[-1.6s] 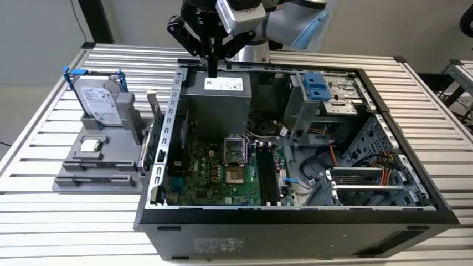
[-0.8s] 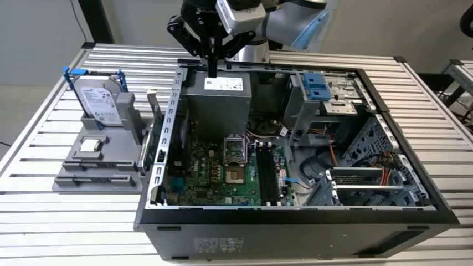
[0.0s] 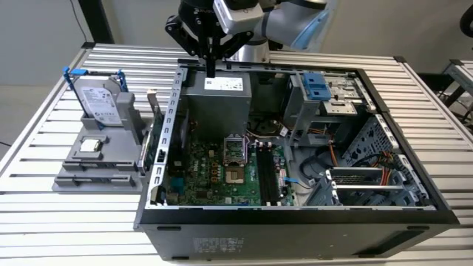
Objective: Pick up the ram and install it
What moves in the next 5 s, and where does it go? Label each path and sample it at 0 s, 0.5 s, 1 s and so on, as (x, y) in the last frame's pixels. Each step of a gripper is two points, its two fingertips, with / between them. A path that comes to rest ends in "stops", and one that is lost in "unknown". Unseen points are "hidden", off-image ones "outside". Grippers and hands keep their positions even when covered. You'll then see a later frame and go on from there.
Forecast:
gripper: (212, 74)/(212, 74) (207, 74)/(207, 74) (201, 74)/(201, 74) (194, 73)/(194, 73) (189, 73)/(189, 73) (184, 73)/(184, 73) (180, 73)/(180, 73) (175, 73)/(175, 73) (169, 73)/(169, 73) (164, 73)/(164, 73) (158, 72)/(158, 72)

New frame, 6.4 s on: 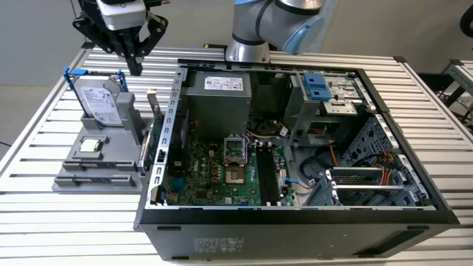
gripper: (139, 72)/(139, 72) (133, 72)/(133, 72) (126, 71)/(126, 71) (119, 71)/(119, 71) (112, 71)/(112, 71) (106, 71)/(106, 71) (101, 71)/(101, 71) (96, 70)/(96, 70) (91, 70)/(91, 70) (86, 70)/(86, 70) (81, 70)/(81, 70)

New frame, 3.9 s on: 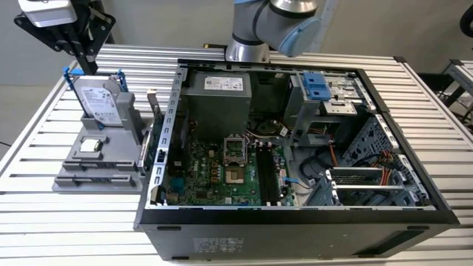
gripper: (92, 70)/(92, 70) (87, 70)/(87, 70) (82, 70)/(82, 70) (80, 70)/(80, 70) (80, 71)/(80, 71) (77, 75)/(77, 75) (73, 80)/(73, 80) (70, 85)/(70, 85) (66, 90)/(66, 90) (63, 92)/(63, 92) (61, 94)/(61, 94)

